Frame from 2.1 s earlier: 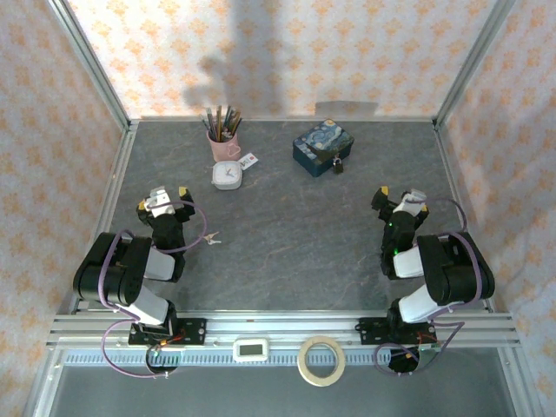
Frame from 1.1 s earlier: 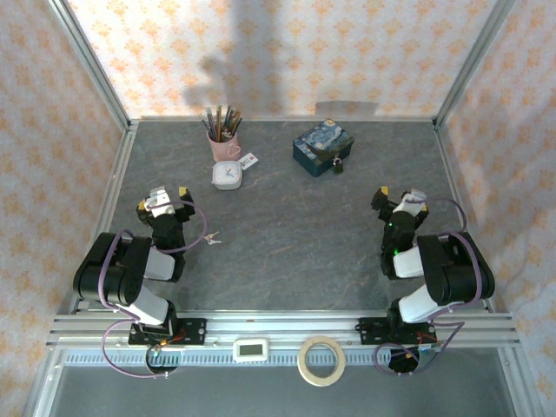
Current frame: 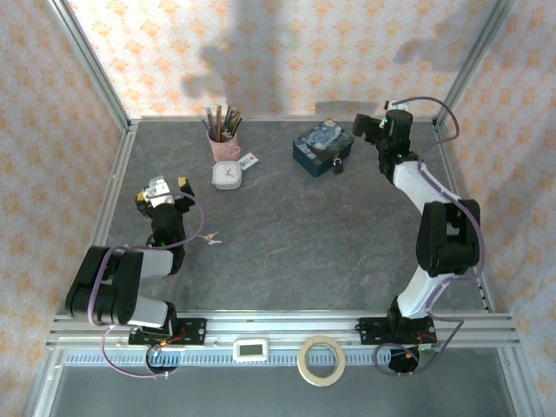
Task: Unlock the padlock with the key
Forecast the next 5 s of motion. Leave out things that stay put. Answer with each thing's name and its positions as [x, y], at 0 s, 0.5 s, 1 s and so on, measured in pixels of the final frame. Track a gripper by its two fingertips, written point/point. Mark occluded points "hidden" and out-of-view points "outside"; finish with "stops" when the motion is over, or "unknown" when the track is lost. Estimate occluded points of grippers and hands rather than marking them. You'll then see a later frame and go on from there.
blue Starry Night tin box: [323, 148] [323, 148] [319, 152] [317, 174] [314, 187] [314, 187] [312, 186] [309, 183] [308, 180] stops
small black padlock: [338, 166] [338, 166] [334, 169] [325, 193] [318, 208] hidden hidden hidden hidden hidden [313, 203]
robot's left gripper: [147, 191]/[178, 180] [174, 186]/[198, 173] [194, 191]/[214, 178] [204, 194]/[223, 182] [188, 201]/[209, 185] [178, 204]/[198, 185] [177, 207]/[195, 187] [173, 205]/[191, 185] [171, 205]/[189, 185] [173, 213]/[194, 194] [198, 227]/[210, 219]
robot's right gripper: [363, 119]/[392, 126] [335, 124]/[359, 129] [328, 138]/[345, 140] [330, 169]/[346, 173] [326, 179]/[346, 189] [308, 206]/[332, 208] [301, 208]/[324, 207] [292, 212]/[311, 212] [296, 197]/[319, 194] [303, 199]/[331, 198] [315, 187]/[343, 191]

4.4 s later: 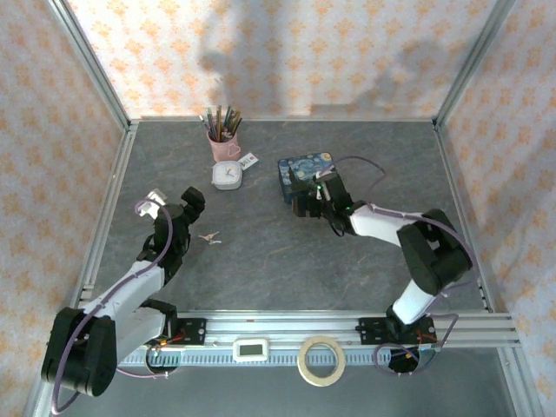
small silver keys on a ring: [210, 238] [210, 238] hidden hidden hidden hidden [268, 241] hidden hidden hidden [274, 215]
robot's left gripper: [171, 210]/[190, 190] [193, 226]/[207, 216] [203, 231]/[212, 226] [209, 232]/[211, 231] [219, 234]/[220, 234] [266, 231]/[267, 230] [208, 205]/[220, 193] [204, 210]/[216, 198] [203, 211]/[215, 198] [223, 207]/[232, 196] [255, 206]/[262, 197]
robot's right gripper: [299, 203]/[326, 200] [314, 187]/[342, 191] [317, 186]/[344, 191] [318, 186]/[345, 190] [321, 183]/[348, 188] [316, 186]/[341, 188] [268, 216]/[285, 212] [259, 239]/[273, 236] [269, 234]/[269, 234] [279, 217]/[279, 217] [276, 208]/[276, 208]

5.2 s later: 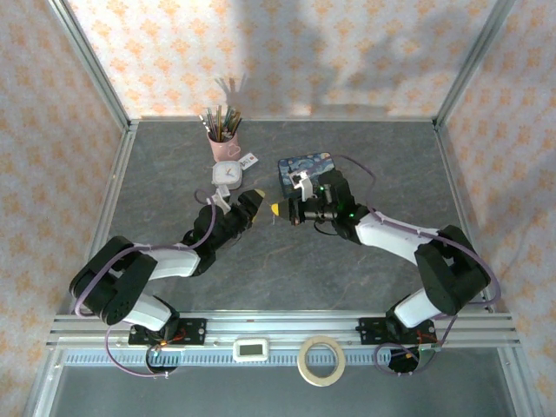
small silver keys on a ring: [274, 215] [281, 202] [276, 194] [272, 197] [272, 200] [275, 209] [285, 193] [283, 203] stops
robot's left gripper: [259, 204]/[263, 193] [263, 211]/[266, 198] [273, 208]/[266, 194] [275, 201]/[268, 190] [273, 198]/[271, 195] [271, 199]/[271, 198] [284, 184]/[284, 184] [281, 187]/[281, 187] [284, 187]/[284, 187] stops
robot's right gripper: [274, 207]/[274, 207] [283, 198]/[283, 198] [279, 193]/[279, 193] [274, 194]/[274, 194] [274, 195]/[274, 195] [278, 193]/[288, 195] [297, 190]/[302, 190] [287, 200]/[291, 199] [283, 203]/[286, 201] [282, 202]/[283, 201] [281, 202]/[281, 202]

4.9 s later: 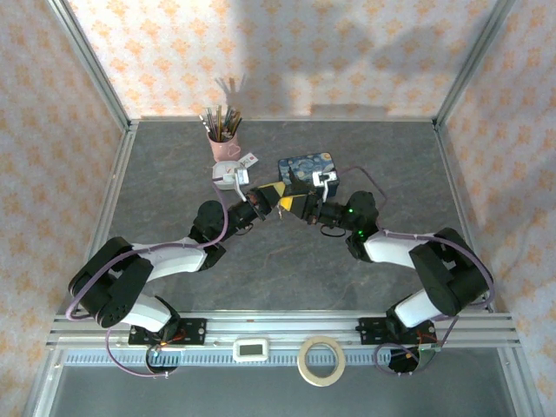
small silver keys on a ring: [280, 208] [278, 199] [277, 189] [277, 186] [276, 189] [275, 189] [277, 187] [279, 189] [279, 192] [277, 194] [295, 191]
robot's left gripper: [284, 184]/[284, 184] [263, 172]/[271, 165] [266, 182]/[273, 171] [269, 183]/[274, 173] [274, 182]/[276, 179] [274, 178]/[274, 178] [277, 168]/[277, 168] [277, 171]/[277, 171] stops
robot's right gripper: [281, 201]/[281, 201] [279, 191]/[279, 191] [282, 193]/[282, 193] [282, 191]/[282, 191] [278, 193]/[278, 193] [283, 184]/[296, 176] [294, 181]/[301, 179] [288, 183]/[290, 182] [281, 189]/[281, 189] stops

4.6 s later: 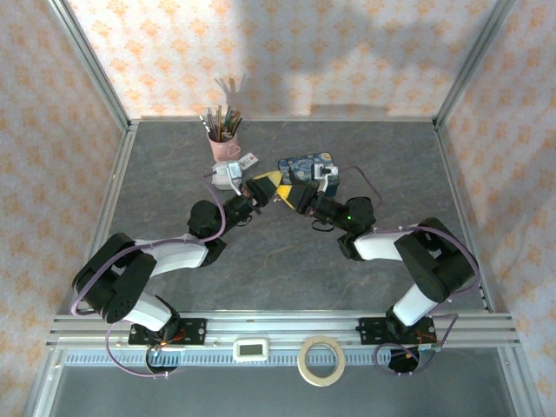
blue Starry Night tin box: [308, 178] [308, 178] [308, 178] [308, 178] [307, 176] [306, 174] [304, 173] [300, 172] stops
small silver keys on a ring: [277, 194] [300, 190] [323, 187] [346, 183] [344, 187] [343, 190] [341, 194] [334, 202] [323, 214] [319, 212] [317, 210]
robot's left gripper: [280, 173]/[280, 173] [276, 174]/[278, 175] [260, 180]/[270, 176] [300, 205]/[310, 201] [303, 202]/[315, 199] [309, 198]/[317, 196] [313, 195]/[316, 194] stops
robot's right gripper: [278, 189]/[277, 189] [277, 189]/[277, 189] [297, 189]/[297, 189] [349, 186]/[349, 186] [348, 191]/[348, 191] [347, 193]/[347, 193] [347, 195]/[347, 195] [336, 211]/[336, 211] [325, 217]/[325, 217] [320, 209]/[320, 209] [320, 210]/[320, 210]

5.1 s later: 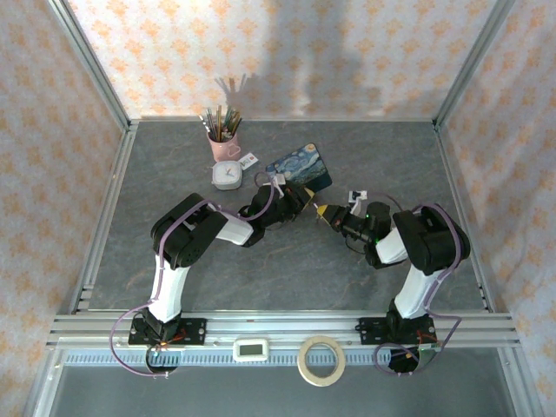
small black padlock: [308, 195] [308, 194] [308, 194] [307, 193] [305, 191] [306, 189] [308, 188] [311, 188] [311, 189] [309, 187] [303, 180]
small silver keys on a ring: [317, 210] [316, 209] [315, 207] [313, 206] [312, 204] [314, 201] [315, 199] [317, 196] [317, 196] [316, 196] [310, 191]
robot's left gripper: [311, 195]/[312, 194] [310, 194]/[311, 193] [313, 195]/[313, 194] [311, 193]/[311, 192] [309, 193]/[309, 192] [310, 188]/[310, 187] [311, 187]/[312, 186] [314, 189]/[314, 188] [314, 190]/[314, 189] [313, 189]/[314, 188] [307, 179]/[307, 178]
robot's right gripper: [319, 210]/[319, 210] [318, 208]/[318, 208] [317, 204]/[317, 204] [315, 202]/[315, 202] [314, 200]/[314, 201] [322, 205]/[323, 210] [322, 201]/[324, 205] [319, 195]/[321, 198] [318, 198]/[319, 200] [319, 198]/[319, 198] [313, 187]/[313, 187]

